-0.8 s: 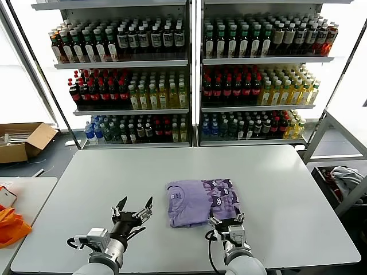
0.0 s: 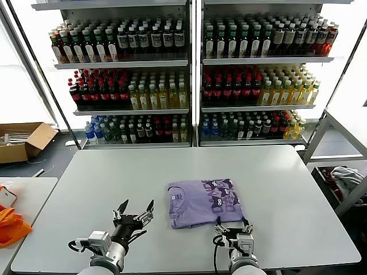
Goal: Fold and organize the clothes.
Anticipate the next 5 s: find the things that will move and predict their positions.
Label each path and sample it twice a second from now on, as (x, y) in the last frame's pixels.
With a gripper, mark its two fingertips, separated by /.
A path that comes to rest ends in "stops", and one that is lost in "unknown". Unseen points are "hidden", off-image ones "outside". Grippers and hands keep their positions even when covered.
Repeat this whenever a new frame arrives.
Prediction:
robot's left gripper: (130, 200)/(153, 200) (129, 201)/(153, 201) (129, 201)/(152, 202) (130, 202)/(153, 203) (130, 203)/(153, 203) (128, 203)/(152, 203) (126, 204)/(150, 204) (127, 204)/(150, 204) (124, 196)/(149, 196) (124, 186)/(150, 188) (125, 186)/(151, 189)
robot's right gripper: (242, 220)/(219, 220) (228, 207)/(204, 209) (214, 209)/(191, 214) (212, 216)/(189, 222) (212, 214)/(189, 219) (213, 192)/(190, 196) (210, 192)/(189, 195) (208, 197)/(187, 199) (224, 182)/(201, 185) (264, 186)/(238, 187) (276, 192)/(248, 192)

